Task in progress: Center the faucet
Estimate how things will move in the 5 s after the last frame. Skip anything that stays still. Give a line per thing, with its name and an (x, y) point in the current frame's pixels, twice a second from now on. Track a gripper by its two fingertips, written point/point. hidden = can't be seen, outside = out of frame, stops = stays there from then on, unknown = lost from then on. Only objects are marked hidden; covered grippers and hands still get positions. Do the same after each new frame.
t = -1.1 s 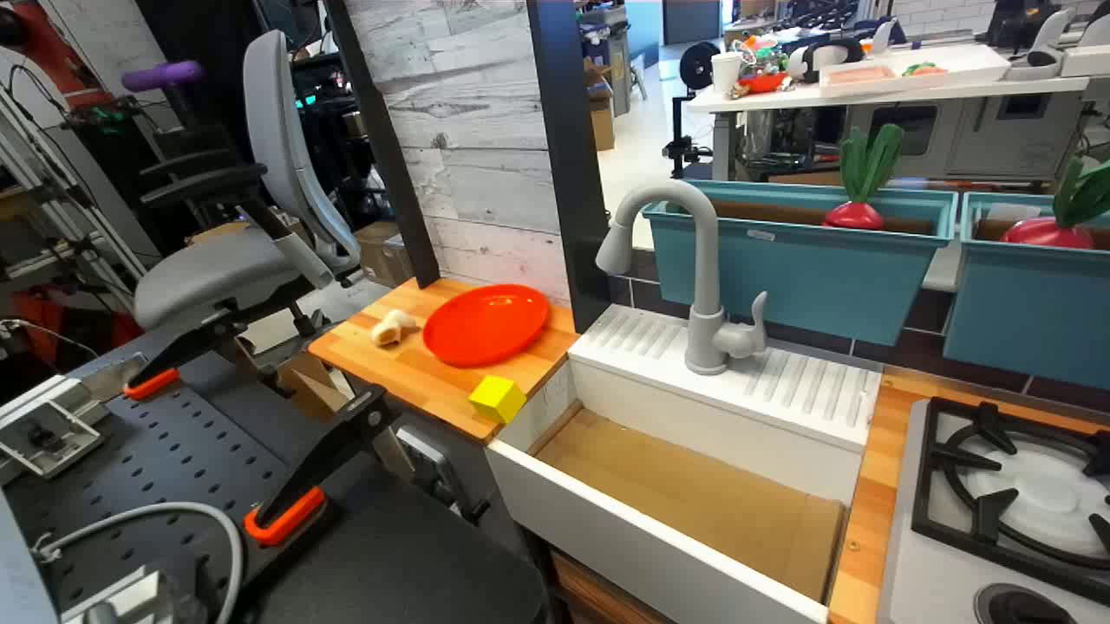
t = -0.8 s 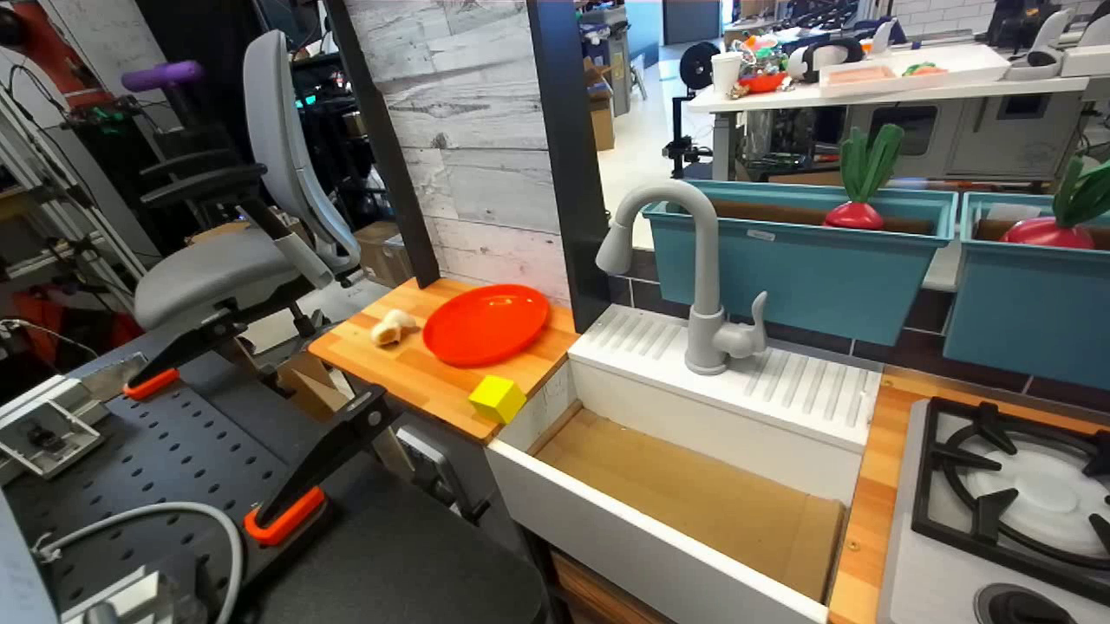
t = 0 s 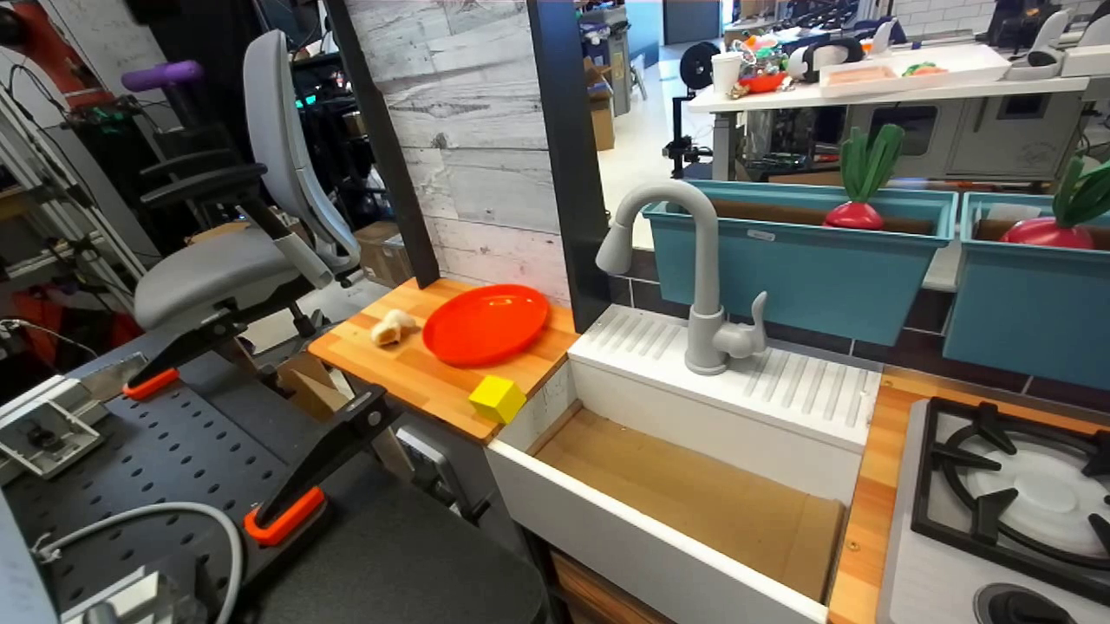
gripper: (166, 17)/outside (454, 67)/(417, 28) (581, 150)/(557, 105) (635, 217)/(619, 167) (638, 247)/(627, 198) (639, 251)/(632, 223) (638, 246)/(633, 234) (641, 254)/(632, 241) (660, 265)/(646, 256) (677, 267)/(660, 261) (701, 275)/(667, 264)

